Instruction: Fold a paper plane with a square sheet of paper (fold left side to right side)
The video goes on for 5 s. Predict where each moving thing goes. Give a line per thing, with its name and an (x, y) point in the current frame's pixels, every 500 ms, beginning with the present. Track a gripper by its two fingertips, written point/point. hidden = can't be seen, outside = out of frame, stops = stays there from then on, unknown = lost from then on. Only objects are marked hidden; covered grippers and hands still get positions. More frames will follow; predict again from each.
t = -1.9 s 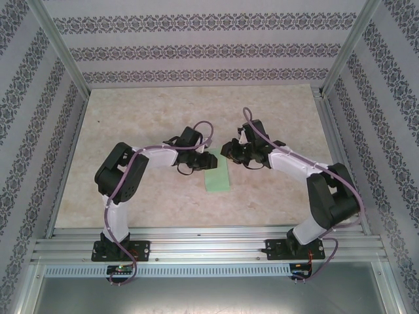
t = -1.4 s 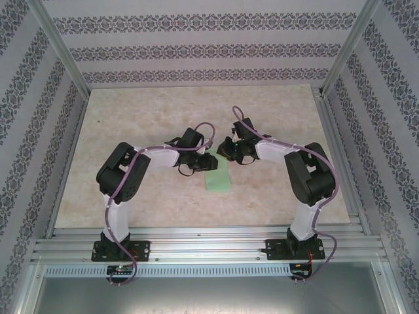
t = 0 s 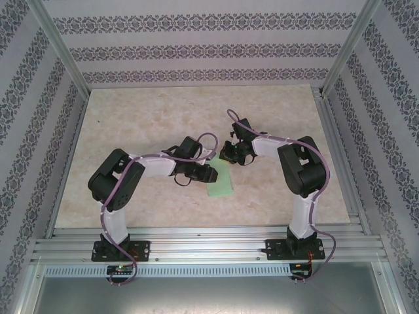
robot's left gripper: (213, 179)/(217, 180) (212, 186)/(216, 187) (215, 195)/(218, 197) (214, 203)/(218, 206) (213, 171)/(217, 172) (213, 178)/(217, 179) (216, 193)/(220, 195) (209, 176)/(213, 177) (206, 178)/(210, 177) stops
robot's right gripper: (221, 159)/(222, 159) (222, 159)/(223, 160) (222, 159)/(223, 160) (222, 159)/(223, 160) (222, 159)/(223, 160) (222, 160)/(223, 160) (222, 160)/(223, 160) (222, 148)/(232, 151) (234, 180)/(244, 183) (233, 185)/(242, 188) (230, 185)/(237, 188)

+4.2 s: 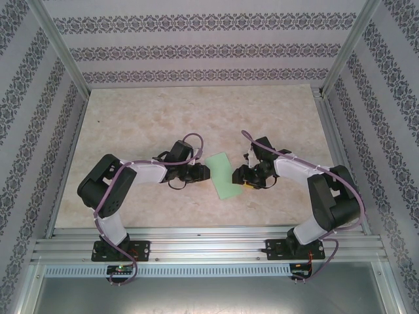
robot's left gripper: (206, 178)/(210, 177) (205, 179)/(210, 177) (205, 178)/(210, 177) (205, 178)/(209, 177) (205, 178)/(209, 177) (204, 179)/(209, 178) (203, 176)/(208, 176) (213, 178)/(221, 184) (223, 187)/(233, 197) (226, 188)/(236, 197) (229, 193)/(230, 193)
robot's right gripper: (233, 183)/(243, 186) (231, 186)/(240, 189) (229, 182)/(238, 185) (220, 162)/(232, 163) (219, 164)/(228, 166) (223, 170)/(228, 171) (226, 176)/(230, 178) (227, 178)/(228, 178) stops

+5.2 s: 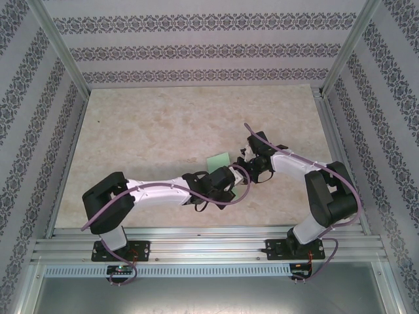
robot's left gripper: (228, 194)/(229, 194) (223, 187)/(223, 188) (218, 186)/(219, 186) (216, 184)/(216, 184) (214, 184)/(215, 184) stops
robot's right gripper: (228, 178)/(232, 180) (236, 177)/(240, 179) (232, 190)/(232, 191) (230, 195)/(230, 195) (230, 195)/(230, 196) (229, 195)/(230, 196) (229, 196)/(229, 196) (229, 195)/(229, 196) (229, 195)/(229, 196) (228, 195)/(229, 196) (225, 184)/(227, 185)

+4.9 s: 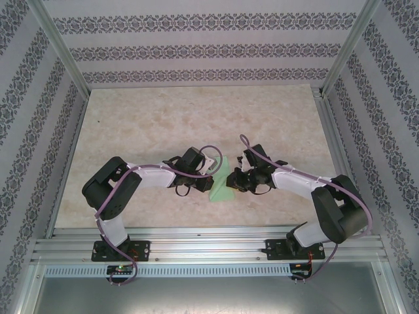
robot's left gripper: (211, 185)/(212, 185) (211, 185)/(212, 185) (212, 185)/(213, 185) (213, 185)/(213, 185) (213, 185)/(213, 185) (214, 185)/(214, 185) (211, 184)/(214, 185) (214, 180)/(218, 182) (217, 194)/(221, 196) (217, 197)/(220, 199) (217, 197)/(220, 199)
robot's right gripper: (226, 186)/(228, 187) (218, 181)/(219, 181) (217, 180)/(218, 181) (222, 181)/(223, 181) (219, 182)/(220, 182) (223, 185)/(224, 186) stops

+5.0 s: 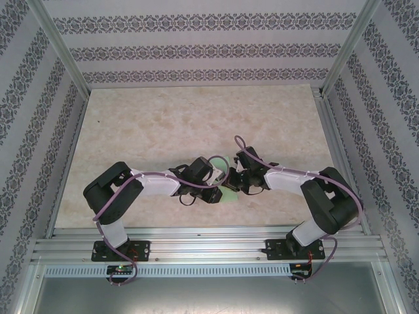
robot's left gripper: (217, 197)/(220, 199) (217, 197)/(219, 199) (218, 197)/(221, 199) (218, 198)/(221, 199) (217, 198)/(221, 200) (217, 199)/(220, 202) (215, 205)/(218, 208) (204, 200)/(208, 201) (221, 195)/(225, 197) (221, 195)/(225, 197) (220, 198)/(223, 200)
robot's right gripper: (222, 186)/(222, 186) (220, 189)/(220, 189) (226, 182)/(226, 182) (237, 169)/(238, 169) (223, 181)/(223, 181) (225, 182)/(226, 182) (225, 182)/(226, 182) (226, 180)/(227, 180) (227, 175)/(229, 175) (234, 179)/(235, 179) (224, 187)/(224, 187)

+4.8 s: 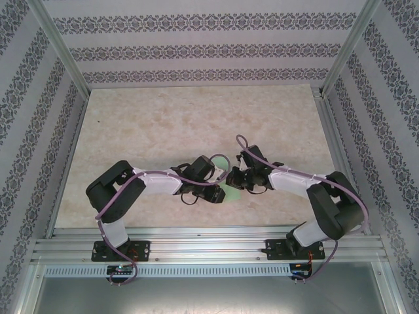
light green paper: (225, 179) (225, 179) (225, 179) (225, 179) (225, 179) (225, 172) (222, 143) (215, 116) (207, 119) (202, 127) (197, 151)
robot's left gripper: (220, 198)/(224, 199) (219, 197)/(222, 199) (219, 198)/(222, 200) (219, 199)/(223, 201) (219, 199)/(223, 201) (212, 189)/(219, 192) (189, 140)/(200, 139) (203, 137)/(205, 136) (204, 137)/(204, 137) (198, 147)/(198, 147) (188, 173)/(188, 173)
robot's right gripper: (226, 183)/(227, 183) (224, 185)/(224, 185) (236, 169)/(237, 170) (230, 176)/(235, 178) (227, 178)/(231, 180) (227, 175)/(227, 175) (232, 130)/(232, 130) (219, 118)/(219, 118) (218, 117)/(218, 117) (244, 119)/(250, 122) (267, 144)/(275, 148)

